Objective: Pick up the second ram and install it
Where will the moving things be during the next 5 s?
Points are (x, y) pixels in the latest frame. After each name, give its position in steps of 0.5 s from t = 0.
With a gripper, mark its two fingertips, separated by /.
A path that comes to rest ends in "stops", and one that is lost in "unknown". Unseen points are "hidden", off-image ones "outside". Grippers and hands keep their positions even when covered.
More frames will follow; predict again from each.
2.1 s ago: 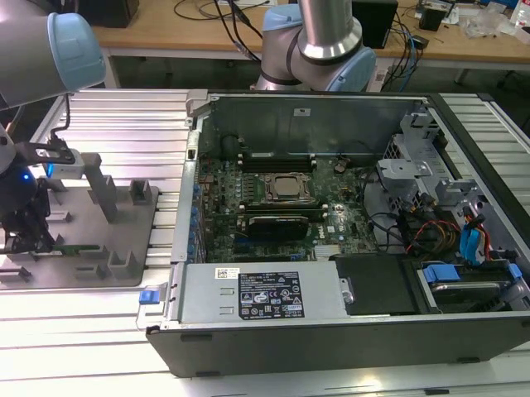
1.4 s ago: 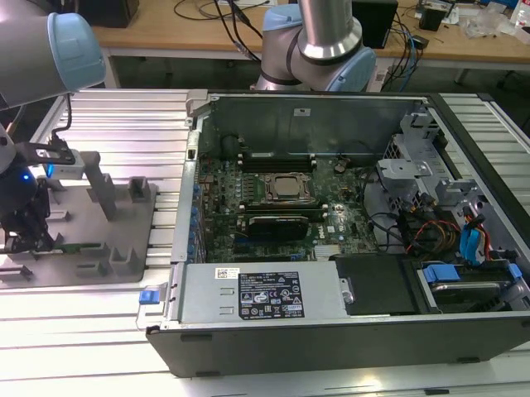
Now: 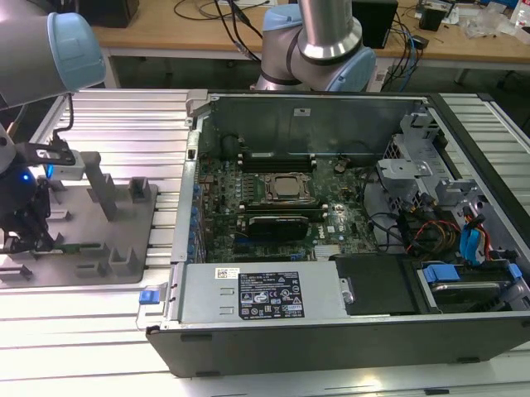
green RAM stick: (56, 249) (56, 248) (53, 244) (47, 237) (40, 226) (34, 216) (26, 206) (17, 191) (7, 177) (0, 162) (0, 144)
gripper: (54, 256)/(54, 256) (54, 256)/(54, 256) (52, 253)/(52, 253) (46, 247)/(46, 247) (37, 234)/(37, 234) (28, 223)/(28, 223) (22, 215)/(22, 215) (13, 203)/(13, 203) (4, 191)/(4, 191) outside outside

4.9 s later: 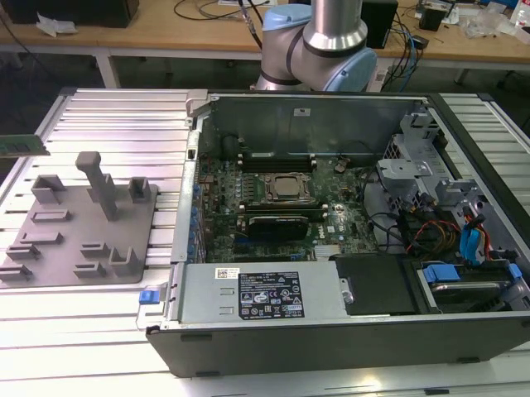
green RAM stick: (0, 146) (0, 132) (0, 127) (0, 127) (8, 127) (16, 127) (24, 127) (38, 128) (53, 128) (68, 128) (87, 128)
gripper: outside outside outside outside outside (6, 147)/(6, 147) (26, 147)/(26, 147) (39, 146)/(39, 146) (55, 146)/(55, 146) (69, 145)/(69, 145) (82, 144)/(82, 144)

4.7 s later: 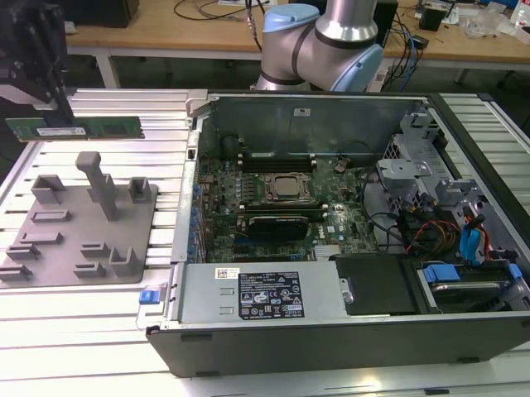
green RAM stick: (75, 128) (96, 128) (117, 128) (138, 128) (159, 127) (185, 128) (216, 130) (246, 132) (277, 134) (280, 138) (284, 143)
gripper: (76, 145)/(76, 145) (87, 144)/(87, 144) (96, 144)/(96, 144) (116, 143)/(116, 143) (144, 143)/(144, 143) (172, 142)/(172, 142) (205, 141)/(205, 141) (237, 141)/(237, 141) (264, 144)/(264, 144) (267, 146)/(267, 146) (272, 152)/(272, 152)

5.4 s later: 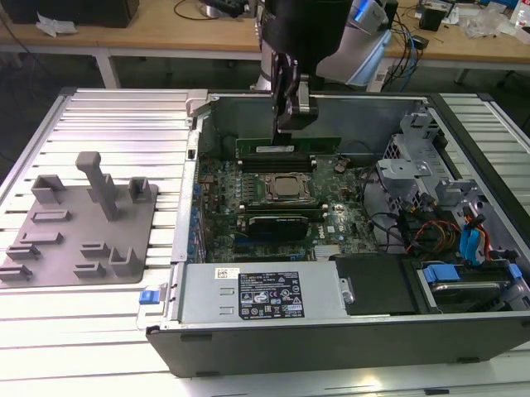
green RAM stick: (287, 147) (293, 151) (296, 155) (296, 159) (296, 162) (296, 163) (295, 165) (294, 167) (293, 169) (291, 172) (290, 175)
gripper: (275, 154)/(275, 154) (280, 158)/(280, 158) (285, 161)/(285, 161) (285, 164)/(285, 164) (285, 168)/(285, 168) (284, 168)/(284, 168) (283, 166)/(283, 166) (282, 169)/(282, 169) (282, 174)/(282, 174) (282, 178)/(282, 178) (280, 180)/(280, 180)

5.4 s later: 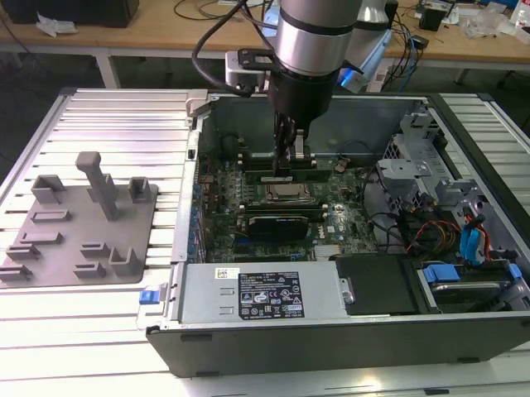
green RAM stick: (288, 177) (288, 178) (287, 179) (287, 180) (286, 182) (286, 185) (286, 189) (285, 193) (284, 196) (284, 198) (283, 200)
gripper: (278, 181)/(278, 181) (277, 184)/(277, 184) (277, 185)/(277, 185) (277, 185)/(277, 185) (277, 185)/(277, 185) (277, 188)/(277, 188) (276, 193)/(276, 193) (276, 196)/(276, 196) (276, 198)/(276, 198) stops

